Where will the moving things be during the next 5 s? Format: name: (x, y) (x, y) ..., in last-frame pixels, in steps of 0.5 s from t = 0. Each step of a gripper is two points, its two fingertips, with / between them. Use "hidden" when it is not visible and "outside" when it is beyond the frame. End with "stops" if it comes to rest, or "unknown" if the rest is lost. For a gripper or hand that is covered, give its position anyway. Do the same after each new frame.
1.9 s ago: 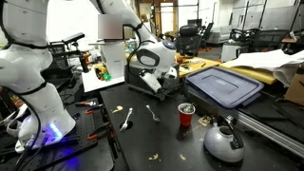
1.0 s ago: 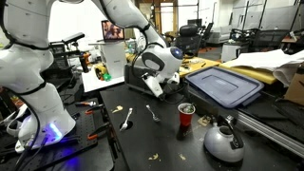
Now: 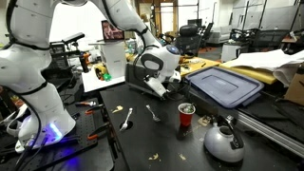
gripper: (163, 100)/(154, 92) (163, 100)/(153, 93) (163, 99)/(153, 92) (163, 91)/(151, 85) (161, 90)/(149, 85) (159, 91)/(151, 88) (157, 92)/(155, 91) stops

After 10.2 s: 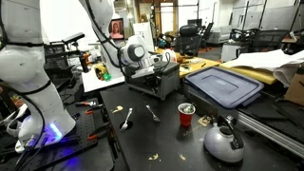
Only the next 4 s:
gripper: (157, 92)/(157, 92) (157, 94)/(157, 94) (156, 100)/(155, 100) (152, 97)/(152, 97) (153, 88)/(150, 88) (153, 80)/(145, 77) (152, 75)/(142, 71) (153, 72)/(143, 68) (155, 67)/(145, 63)

